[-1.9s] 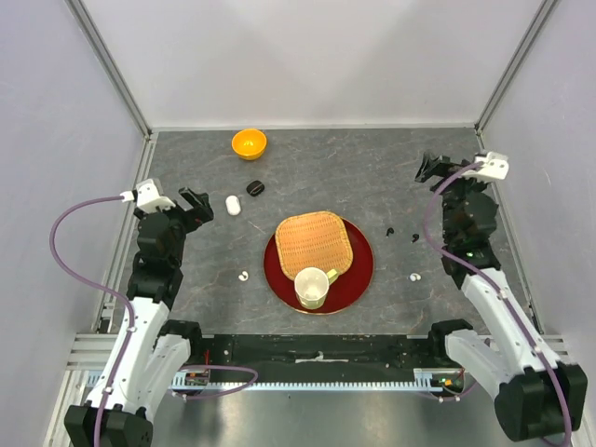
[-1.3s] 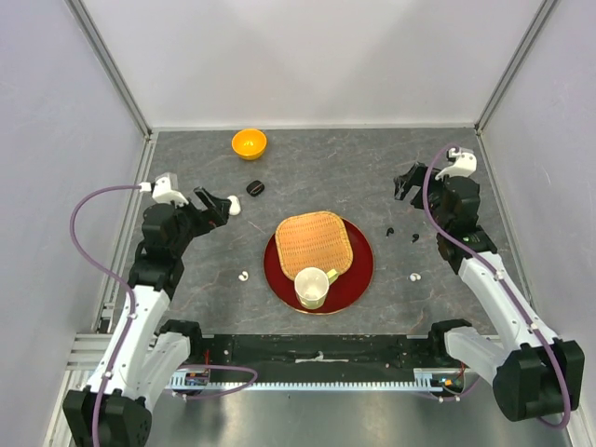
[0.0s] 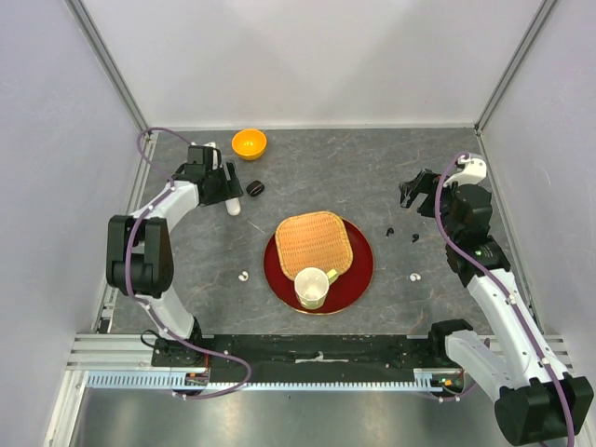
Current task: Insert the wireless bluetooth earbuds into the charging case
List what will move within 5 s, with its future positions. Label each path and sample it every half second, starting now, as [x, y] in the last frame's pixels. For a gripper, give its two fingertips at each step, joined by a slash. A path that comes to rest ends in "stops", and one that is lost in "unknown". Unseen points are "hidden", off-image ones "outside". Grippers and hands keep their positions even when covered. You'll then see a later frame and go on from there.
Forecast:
white charging case: [233, 205] [233, 205] [233, 205] [240, 201] [249, 196] [259, 192] [279, 220] [290, 238] [292, 233] [289, 223] [288, 214]
robot's left gripper: [219, 201]/[242, 194] [224, 204]/[242, 199] [223, 207]/[241, 202] [226, 211]/[241, 207] [230, 214]/[239, 211] [250, 194]/[260, 196] [278, 224]/[285, 233] [290, 237]/[295, 249] [289, 231]/[295, 243] [287, 223]/[294, 234] [286, 211]/[295, 219]
robot's right gripper: [403, 184]/[434, 189] [405, 184]/[435, 191] [405, 185]/[435, 192] [405, 185]/[435, 193] [404, 185]/[434, 193] [374, 186]/[398, 191] [339, 208]/[357, 207] [303, 234]/[320, 226] [296, 236]/[314, 227] [293, 225]/[310, 218] [287, 221]/[303, 215]

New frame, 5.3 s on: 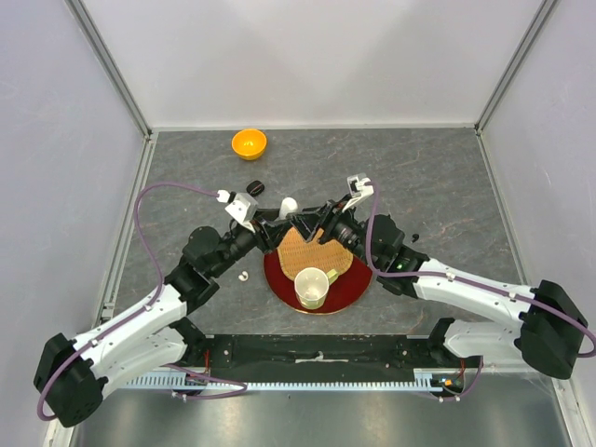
white charging case: [288, 209] [289, 210] [289, 210] [296, 197] [298, 218] [295, 234] [291, 232] [287, 231] [287, 235] stops
robot's left gripper: [285, 211]/[294, 219] [288, 214]/[296, 221] [287, 214]/[295, 221] [276, 217]/[291, 238] [277, 228]/[289, 255] [285, 232]/[295, 259] [283, 222]/[296, 254] [278, 217]/[295, 248] [281, 219]/[297, 249] [285, 223]/[298, 251] [286, 224]/[298, 250]
robot's right gripper: [288, 214]/[303, 209] [283, 213]/[294, 209] [285, 211]/[289, 209] [282, 204]/[287, 201] [291, 225]/[293, 221] [293, 239]/[294, 234] [287, 232]/[287, 228] [283, 231]/[284, 228] [284, 235]/[284, 232] stops

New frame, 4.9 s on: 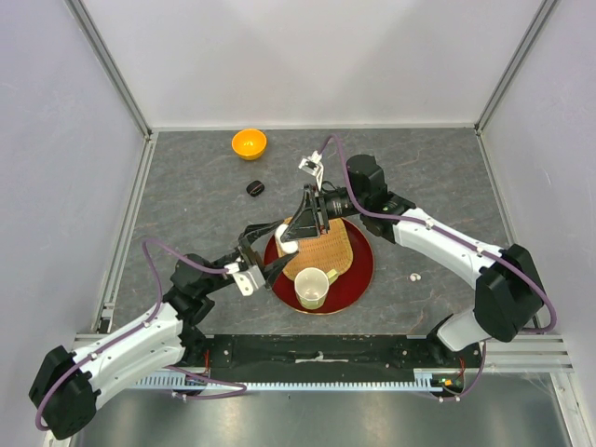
white charging case: [287, 238] [284, 232] [280, 226] [277, 221] [277, 221] [283, 222] [300, 225] [309, 231] [313, 238] stops
robot's left gripper: [286, 223]/[298, 250] [287, 223]/[299, 249] [277, 209]/[295, 233] [274, 207]/[293, 231] [274, 207]/[293, 231] [271, 207]/[293, 235] [260, 207]/[284, 233] [282, 214]/[293, 239] [296, 229]/[297, 251] [305, 233]/[305, 249] [310, 236]/[311, 241]
robot's right gripper: [282, 239]/[282, 236] [279, 242]/[280, 235] [279, 240]/[282, 231] [277, 228]/[278, 224] [277, 228]/[278, 224] [275, 230]/[277, 226] [303, 223]/[305, 218] [316, 239]/[318, 233] [316, 244]/[317, 238] stops

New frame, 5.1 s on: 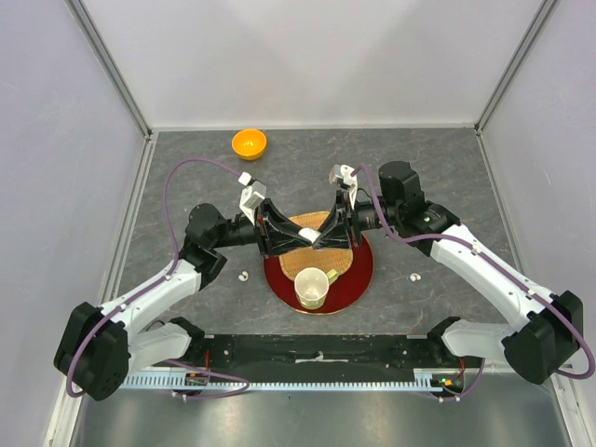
white charging case: [310, 236] [309, 230] [301, 227] [291, 224] [289, 223] stops
robot's left gripper: [311, 235]/[311, 241] [311, 232]/[311, 238] [291, 224]/[295, 230] [287, 221]/[291, 228] [286, 219]/[289, 226] [285, 219]/[288, 226] [284, 220]/[288, 227] [284, 218]/[289, 229] [286, 218]/[293, 233] stops
robot's right gripper: [313, 244]/[313, 238] [309, 247]/[313, 224] [306, 209]/[317, 204] [302, 208]/[304, 225] [290, 217]/[288, 231] [290, 215]/[286, 231] [290, 216]/[288, 226] [290, 217]/[288, 225] stops

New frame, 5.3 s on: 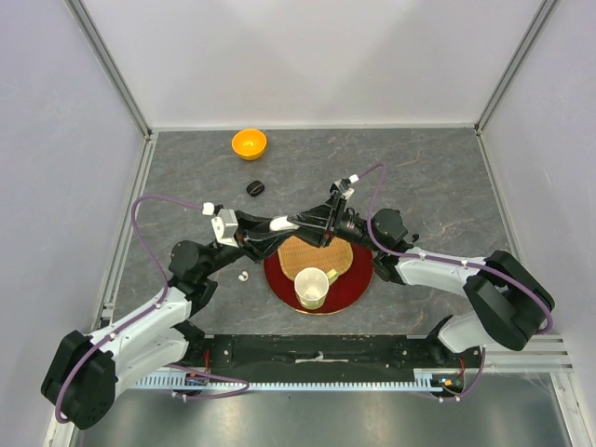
white charging case: [284, 223] [284, 223] [282, 225] [278, 229] [281, 233] [285, 235] [288, 241] [279, 242] [268, 242] stops
robot's left gripper: [290, 221]/[294, 229] [290, 220]/[294, 229] [290, 220]/[294, 228] [281, 227]/[285, 235] [287, 232]/[291, 238] [292, 234]/[295, 242] [296, 242]/[298, 251] [294, 243]/[296, 251] [281, 239]/[284, 249] [271, 237]/[275, 247] [272, 237]/[277, 246]
robot's right gripper: [287, 220]/[285, 228] [287, 220]/[285, 228] [288, 217]/[284, 228] [291, 205]/[300, 208] [293, 234]/[313, 224] [293, 238]/[313, 227] [295, 235]/[315, 223] [302, 222]/[322, 211] [354, 195]/[374, 198] [370, 206]/[386, 214] [419, 249]/[431, 263]

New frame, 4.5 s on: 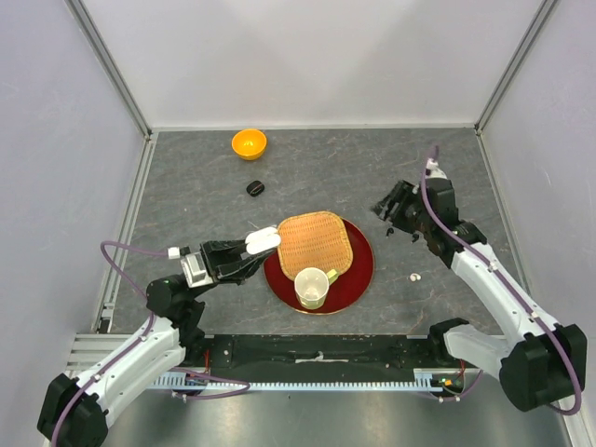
robot's right gripper: [374, 208]/[391, 216] [419, 250]/[431, 264] [413, 260]/[423, 274] [410, 265]/[420, 277] [407, 267]/[416, 280] [402, 269]/[411, 281] [403, 264]/[415, 277] [410, 269]/[419, 277] stops

